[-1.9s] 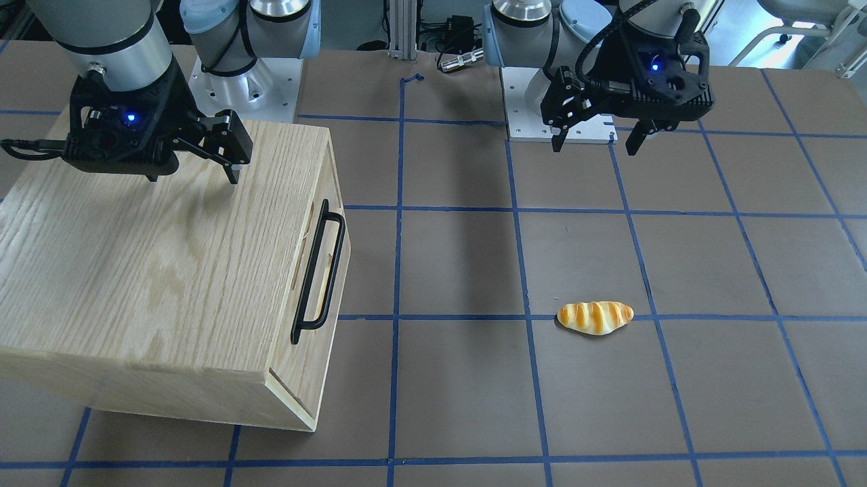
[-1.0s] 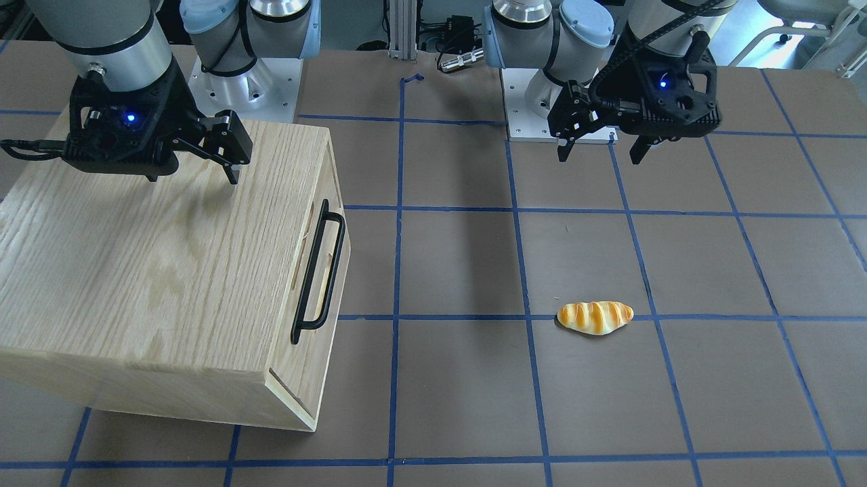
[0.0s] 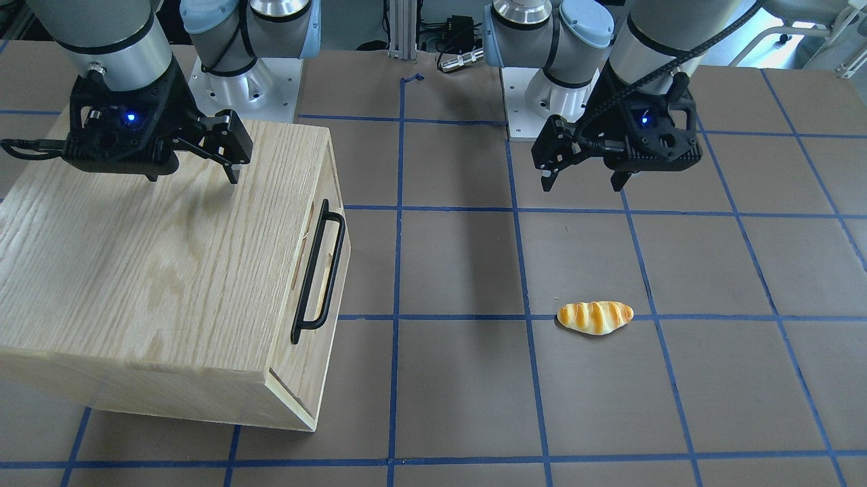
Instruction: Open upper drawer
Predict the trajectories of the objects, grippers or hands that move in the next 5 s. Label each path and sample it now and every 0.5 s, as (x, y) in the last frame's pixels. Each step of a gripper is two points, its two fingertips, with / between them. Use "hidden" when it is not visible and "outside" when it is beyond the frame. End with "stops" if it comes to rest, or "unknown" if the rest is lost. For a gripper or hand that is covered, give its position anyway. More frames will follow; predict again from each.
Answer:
wooden upper drawer with black handle: (221, 272) (221, 272) (221, 272) (221, 272) (221, 272) (221, 272) (221, 272) (221, 272) (222, 272) (231, 273) (241, 274)
robot's left gripper: (598, 198)/(535, 198) (500, 230)/(442, 234) (415, 247)/(358, 250) (390, 252)/(331, 252) (384, 259)/(326, 259) (378, 259)/(320, 260) (375, 266)/(316, 264) (379, 270)/(321, 265) (382, 274)/(324, 267) (396, 280)/(338, 272) (413, 284)/(355, 273)

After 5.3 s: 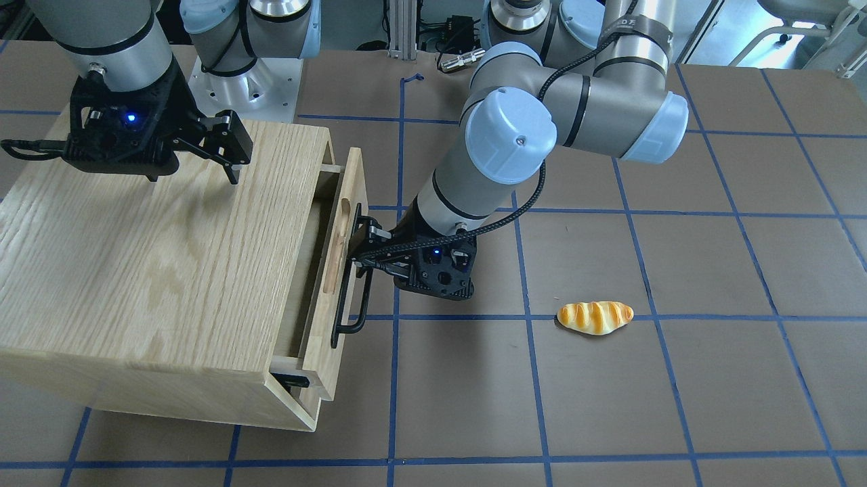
wooden upper drawer with black handle: (247, 275) (274, 276) (302, 278) (330, 280) (355, 282) (381, 284) stops
robot's left gripper: (432, 288)/(375, 277) (455, 291)/(398, 279) (483, 292)/(428, 279) (507, 291)/(452, 281) (530, 288)/(475, 280) (548, 283)/(493, 275) (563, 242)/(506, 234) (642, 193)/(576, 191) (656, 173)/(589, 173) (658, 179)/(591, 180) (639, 173)/(572, 174)

